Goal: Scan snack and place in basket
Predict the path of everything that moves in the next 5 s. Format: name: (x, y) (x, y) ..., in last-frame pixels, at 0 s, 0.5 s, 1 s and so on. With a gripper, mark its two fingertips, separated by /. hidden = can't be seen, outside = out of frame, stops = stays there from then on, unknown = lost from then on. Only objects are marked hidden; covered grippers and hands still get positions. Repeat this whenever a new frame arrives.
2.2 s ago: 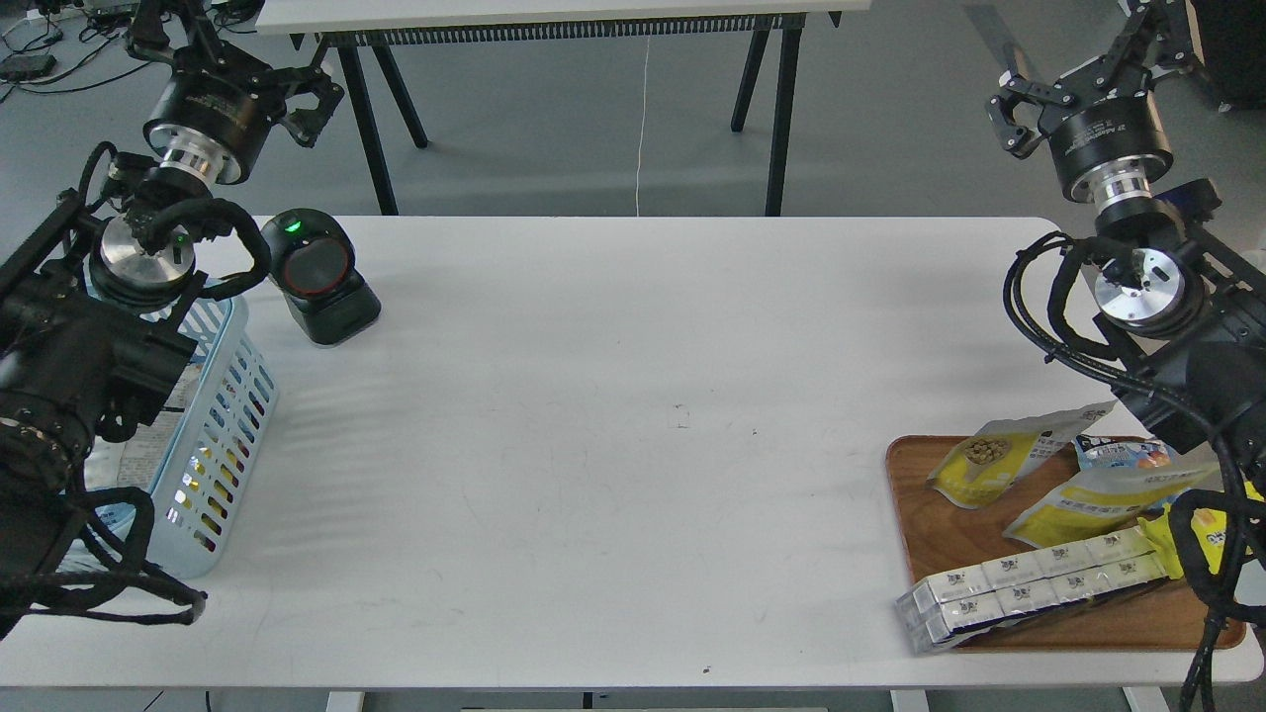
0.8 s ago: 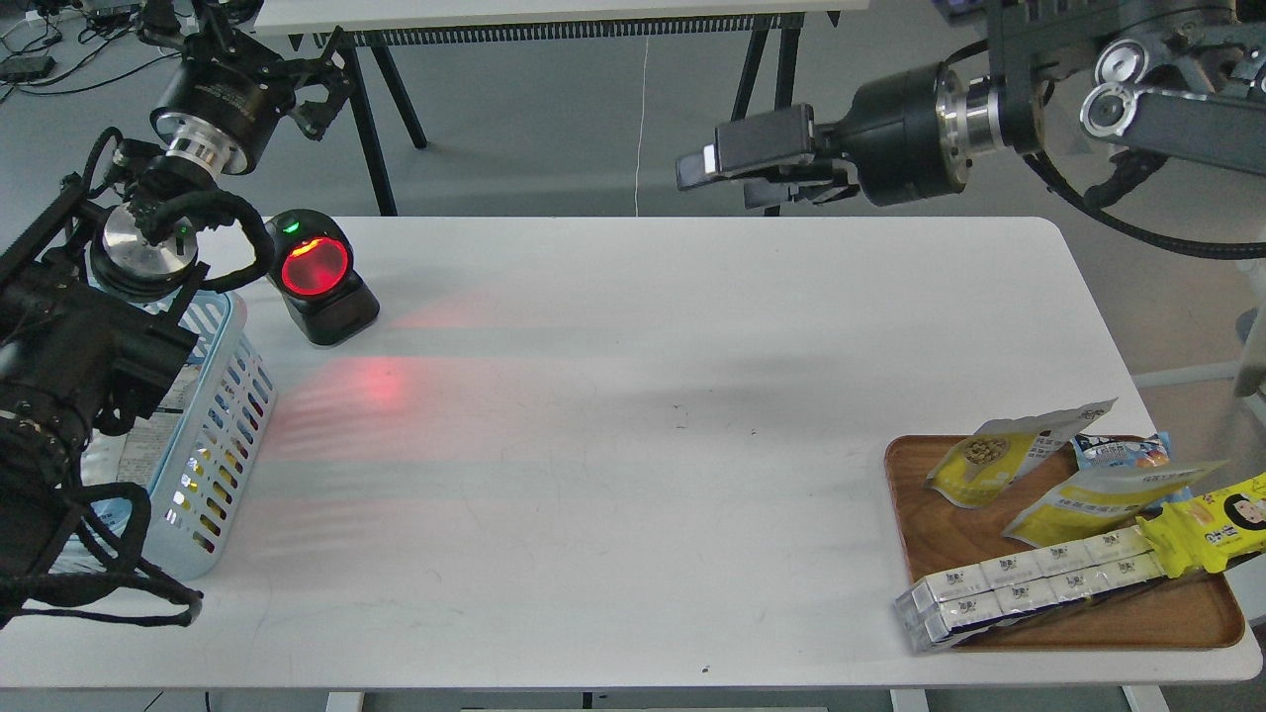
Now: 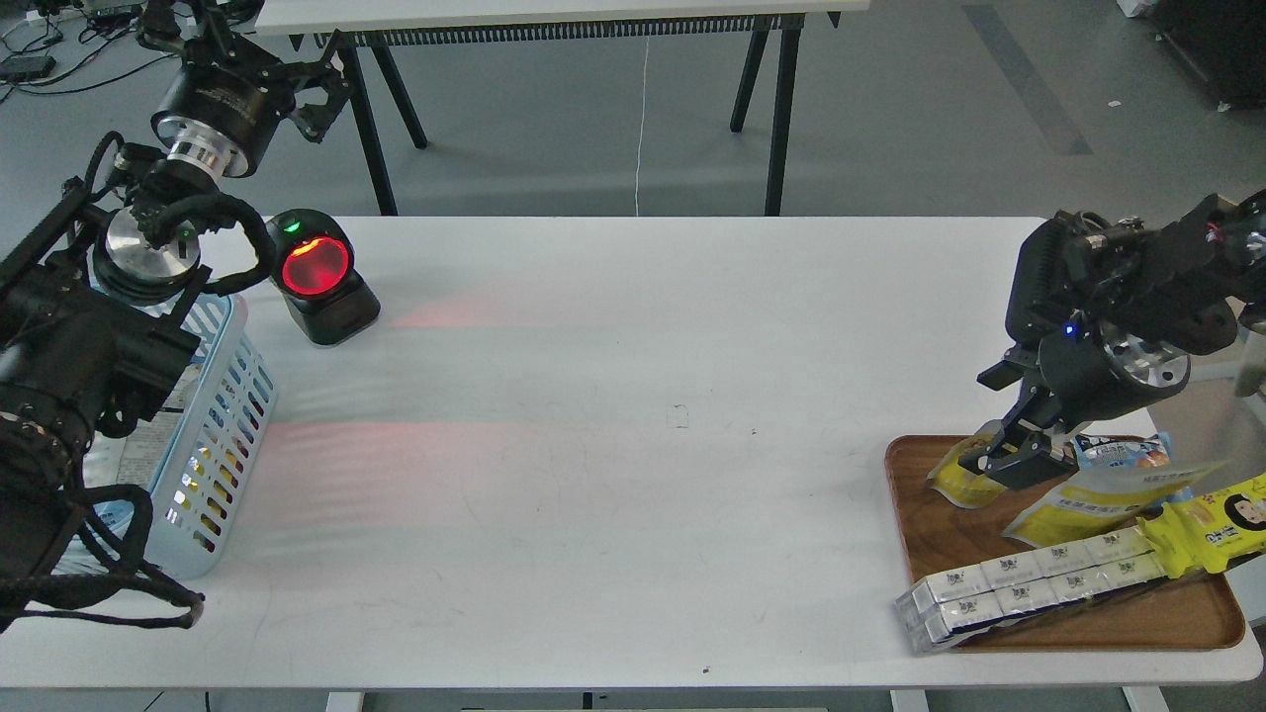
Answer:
yellow and white snack pouch: (1007, 455) (1002, 454) (996, 435) (916, 378) (775, 317) (664, 353) (598, 394) (588, 411) (604, 421) stops
robot's left gripper: outside/(351, 47) outside/(348, 49) outside/(348, 47) outside/(347, 45) outside/(348, 33) outside/(347, 21) outside/(345, 25) outside/(342, 27) outside/(339, 23) outside/(315, 16) outside
robot's right gripper: (968, 463)/(986, 394) (1013, 443)/(1021, 412) (1014, 427)/(1014, 427) (990, 352)/(990, 352) (787, 292)/(787, 292) (695, 321)/(695, 321) (616, 375)/(616, 375) (604, 390)/(604, 384) (580, 390)/(582, 342) (614, 194)/(662, 126) outside/(829, 31)

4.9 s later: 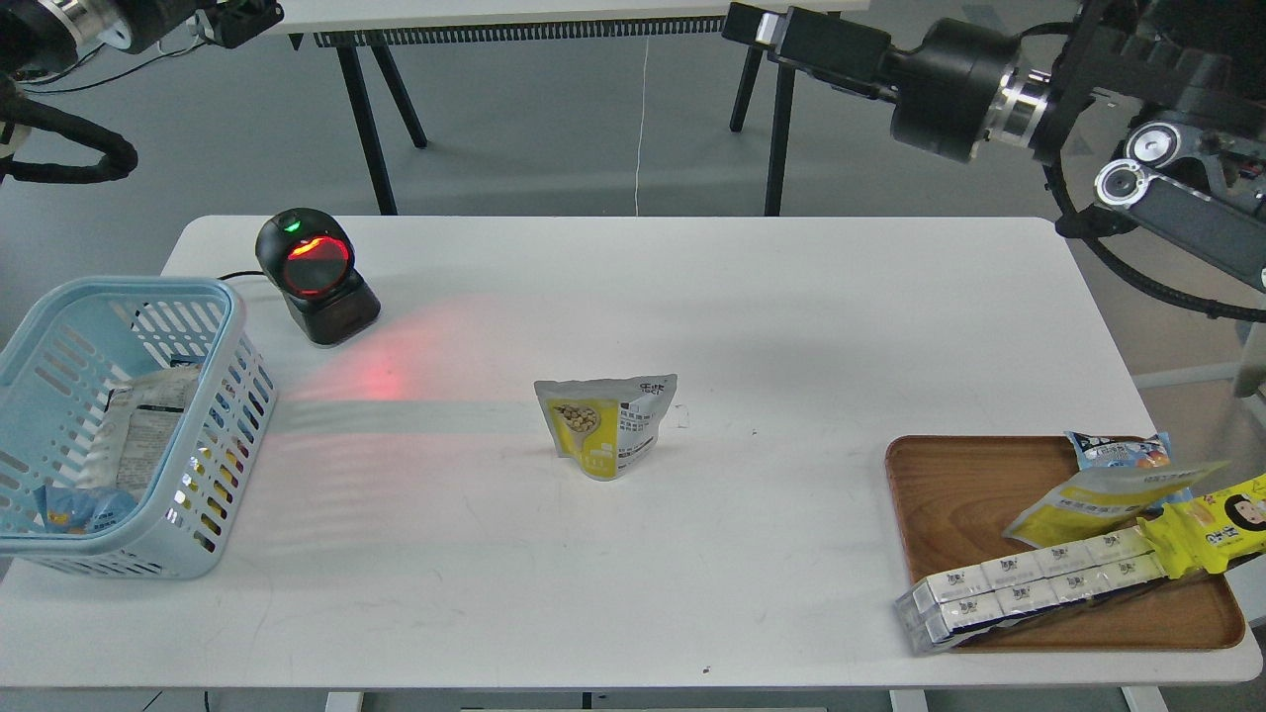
yellow and white snack pouch: (605, 421) (605, 421) (605, 421) (606, 421) (609, 421) (615, 414) (611, 404) (519, 330) (446, 315) (428, 311) (422, 307)
robot's left gripper: outside outside (699, 220)/(638, 154) (620, 415)/(595, 344) (620, 418)/(600, 368) (622, 401)/(616, 386) (605, 388)/(605, 388) (518, 314)/(518, 314) (431, 297)/(431, 297) (418, 295)/(418, 295) (416, 293)/(416, 293)
robot's right gripper: (727, 33)/(769, 52) outside (1164, 28)/(1064, 92) (1094, 63)/(998, 121) (1096, 59)/(999, 117) (1118, 55)/(1019, 114) (1143, 48)/(1040, 107) (1175, 37)/(1066, 96) (1183, 29)/(1074, 89) stops

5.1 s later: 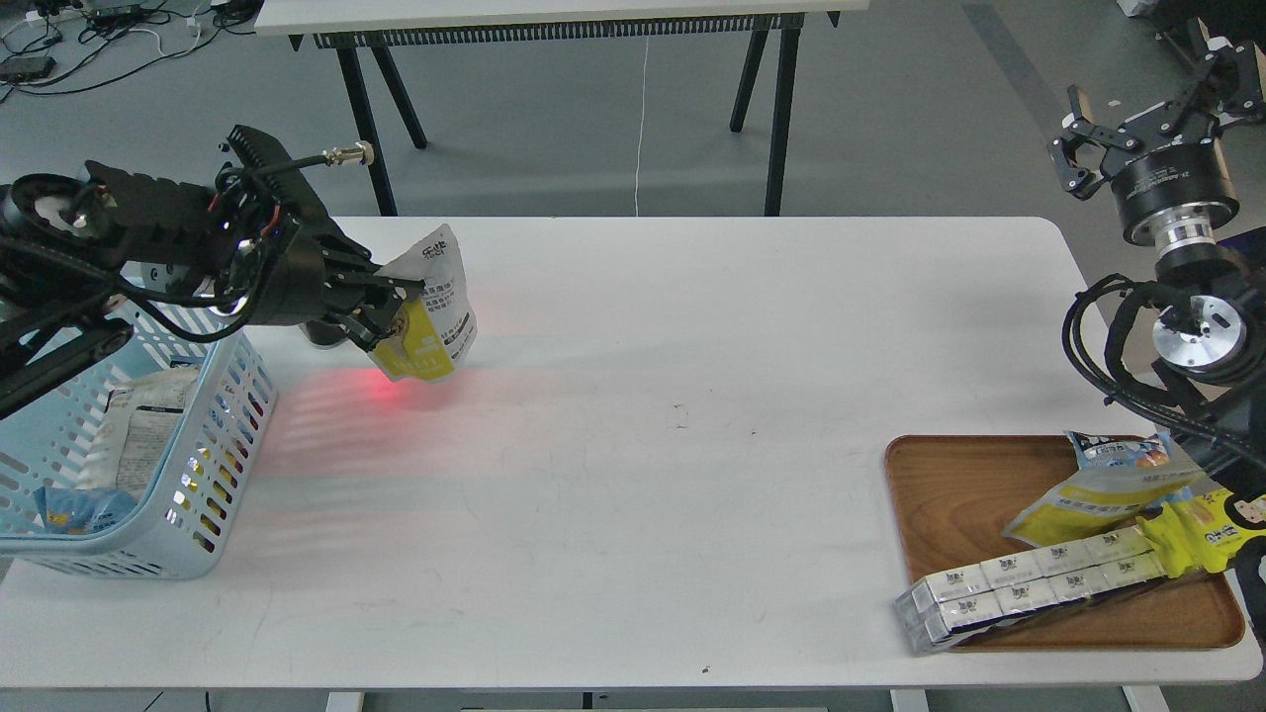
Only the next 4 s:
yellow and white snack pouch: (421, 307) (421, 301) (243, 244) (65, 203) (124, 309) (174, 364) (184, 360) stops
robot's left gripper: (414, 291)/(414, 291) (411, 284)/(411, 284) (232, 203)/(232, 203) (22, 196)/(22, 196) (108, 311)/(106, 309) (143, 334)/(106, 299) (204, 79)/(150, 96) outside outside/(205, 9)
robot's right gripper: (1189, 29)/(1079, 89) (1191, 28)/(1081, 88) (1190, 28)/(1080, 88) (1186, 25)/(1075, 85) (1192, 25)/(1081, 85) (1194, 26)/(1083, 86) (1209, 13)/(1095, 74) outside/(1137, 30) outside/(1091, 33)

